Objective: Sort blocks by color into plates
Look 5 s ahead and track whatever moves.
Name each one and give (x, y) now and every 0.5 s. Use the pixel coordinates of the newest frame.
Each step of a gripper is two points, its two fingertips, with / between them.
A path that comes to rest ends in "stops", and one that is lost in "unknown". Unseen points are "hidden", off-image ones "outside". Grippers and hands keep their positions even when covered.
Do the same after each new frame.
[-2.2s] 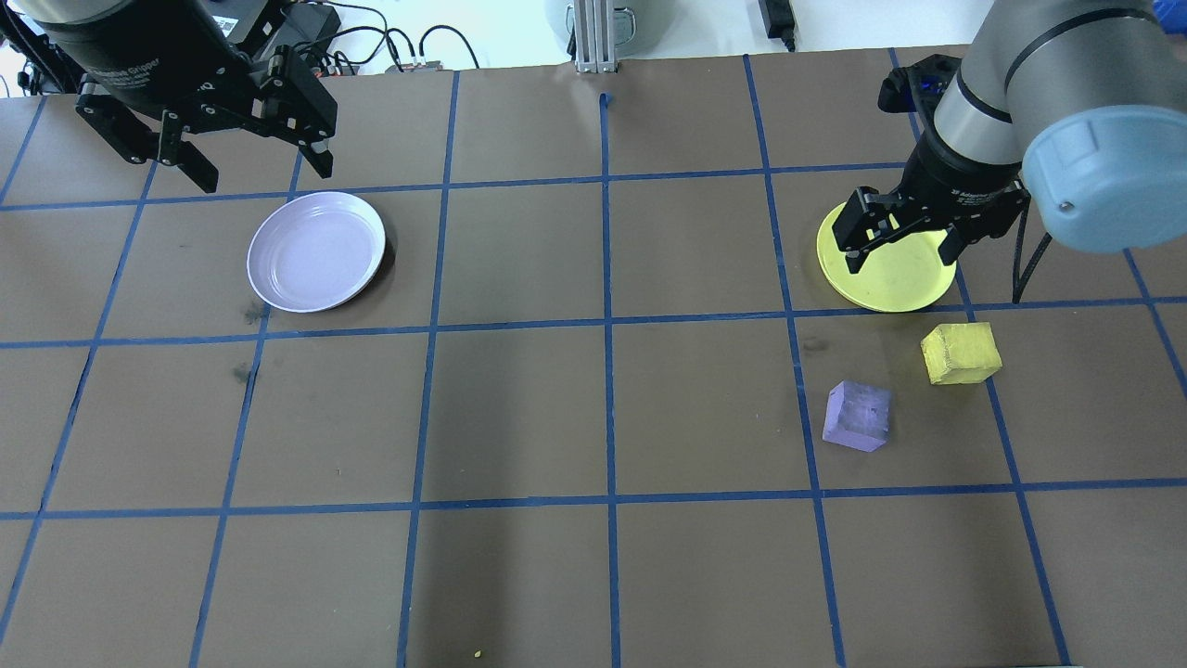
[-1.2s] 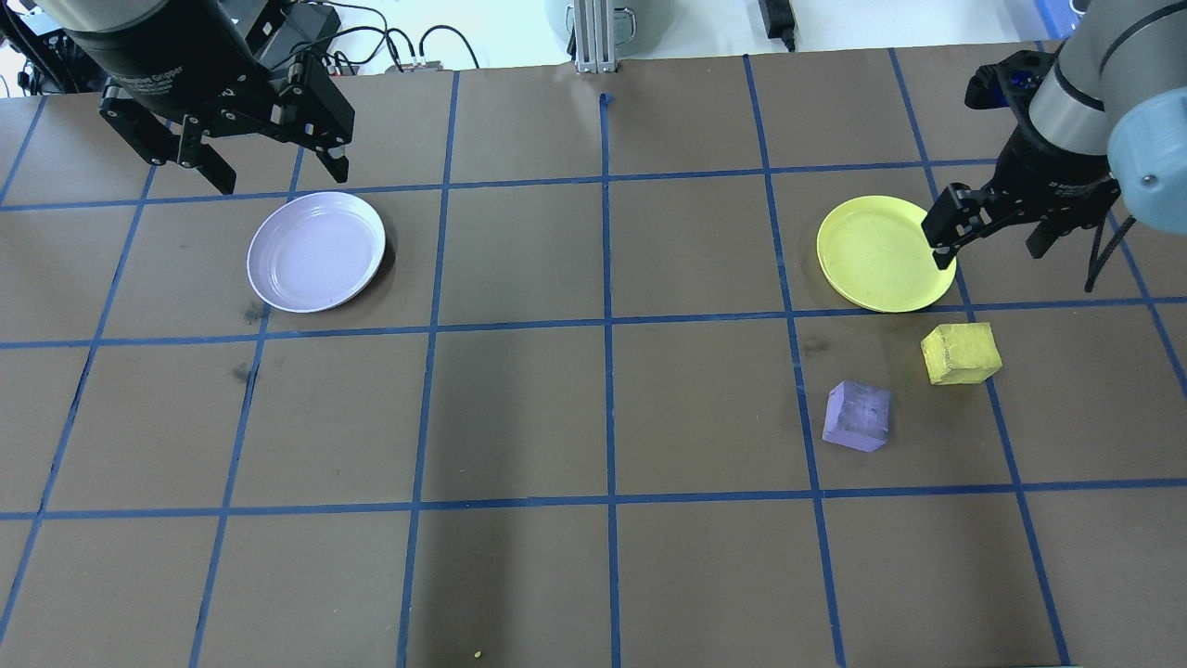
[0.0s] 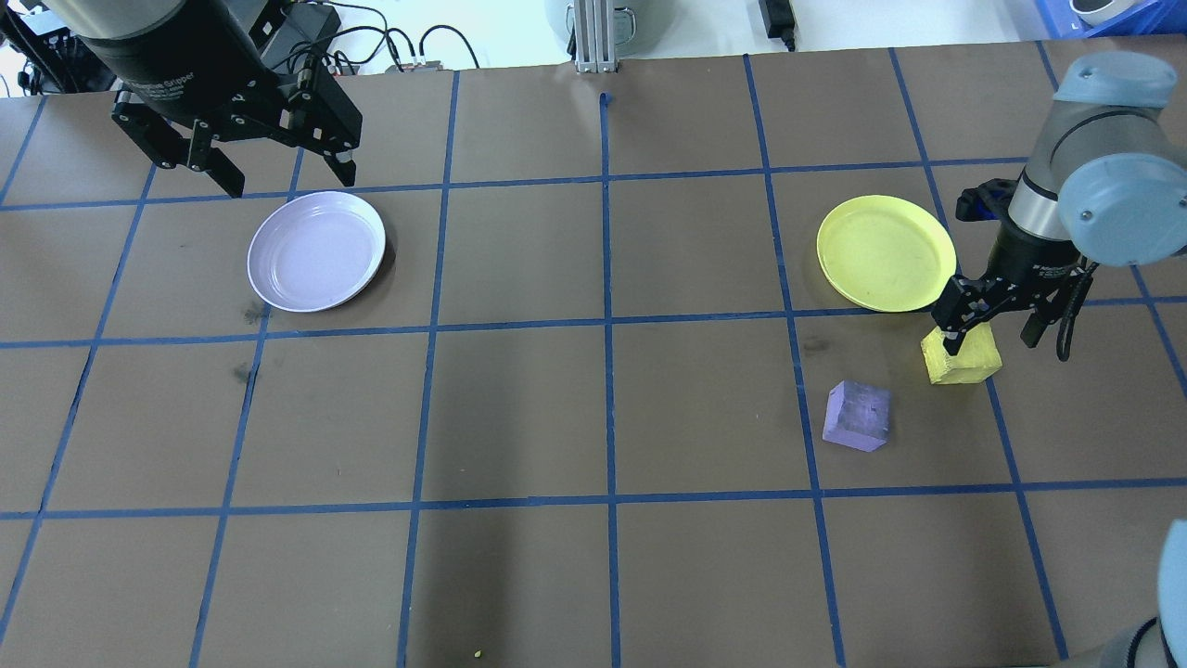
yellow block: (961, 353) (961, 353) (968, 350) (986, 326) (979, 273) (948, 234) (922, 232) (903, 243) stops
robot's right gripper: (955, 360)/(1028, 352) (946, 366)/(1015, 357) (970, 356)/(970, 356) (978, 336)/(978, 336) (991, 265)/(991, 265) (941, 228)/(941, 228) (892, 223)/(955, 213) (877, 232)/(943, 221) (873, 258)/(944, 251) (834, 342)/(908, 354) (829, 397)/(902, 409)

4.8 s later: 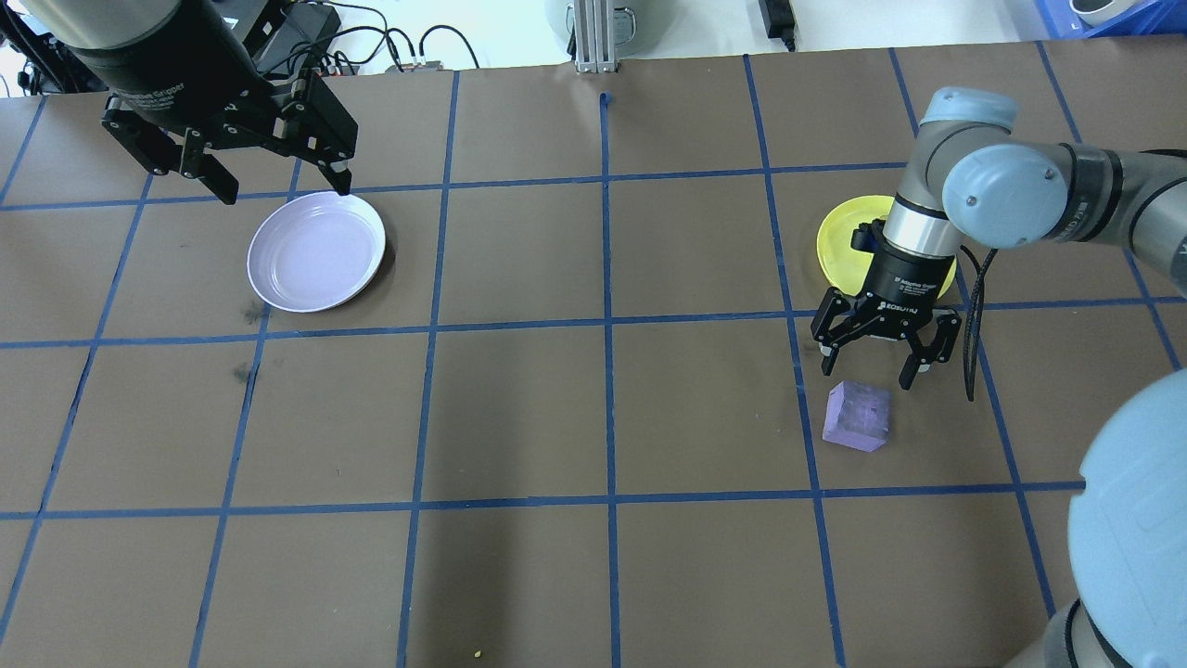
purple block: (857, 416) (859, 416) (860, 401) (839, 351) (723, 320) (583, 336) (518, 363) (523, 367) (510, 354) stops
robot's left gripper: (236, 195)/(342, 187) (236, 194)/(342, 187) (236, 194)/(342, 187) (235, 194)/(341, 187) (232, 193)/(338, 185) (224, 190)/(330, 184) (219, 186)/(325, 182) (217, 185)/(323, 182) (218, 186)/(325, 182) (270, 164)/(366, 147) (362, 185)/(440, 149)
robot's right gripper: (829, 378)/(903, 391) (856, 429)/(881, 433) (866, 425)/(866, 425) (853, 368)/(853, 368) (724, 330)/(724, 330) (574, 350)/(574, 350) (480, 354)/(546, 387) (480, 347)/(546, 380) (538, 307)/(610, 337) (714, 245)/(793, 252) (815, 231)/(904, 225)

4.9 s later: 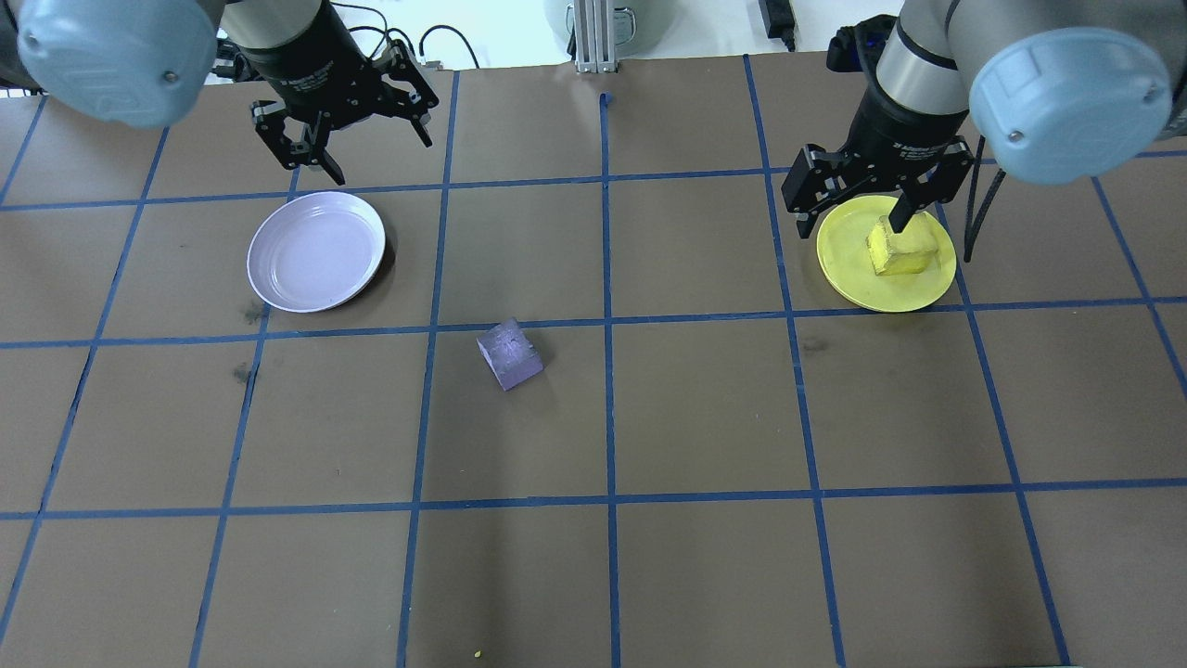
purple block: (510, 354) (510, 354) (510, 354) (510, 354) (510, 354) (510, 354) (510, 354) (511, 354) (512, 351) (480, 335) (395, 283)
robot's left gripper: (344, 176)/(426, 142) (413, 203)/(484, 167) (424, 273)/(491, 241) (437, 302)/(501, 271) (446, 336)/(509, 307) (451, 337)/(514, 308) (469, 343)/(532, 316) (494, 348)/(518, 338) (503, 331)/(503, 331) (482, 329)/(482, 329) (386, 255)/(386, 255)
robot's right gripper: (805, 233)/(892, 229) (838, 250)/(935, 242) (849, 256)/(948, 246) (847, 254)/(946, 244) (851, 247)/(953, 238) (853, 236)/(955, 226) stops

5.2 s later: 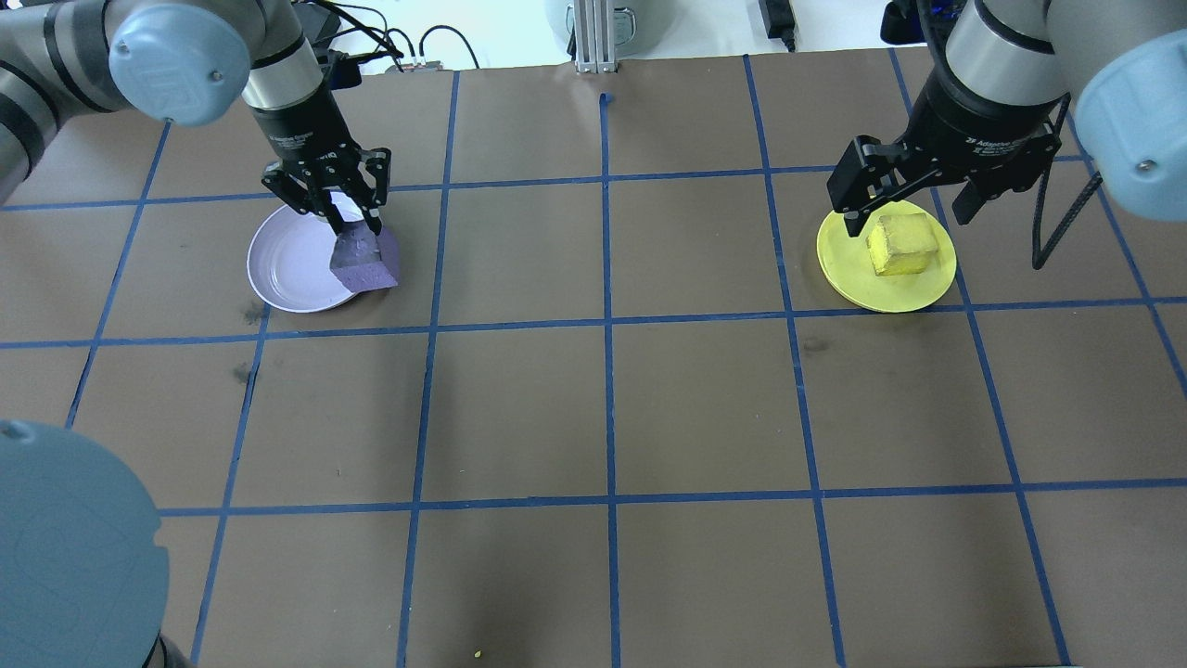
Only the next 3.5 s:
purple block: (365, 258) (302, 238) (299, 241) (305, 245) (328, 238) stops
robot's left gripper: (361, 232)/(361, 232) (301, 214)/(301, 214) (278, 217)/(314, 219) (267, 216)/(329, 217) (267, 208)/(331, 208) (264, 171)/(342, 172) (237, 143)/(342, 146) (186, 130)/(303, 133)

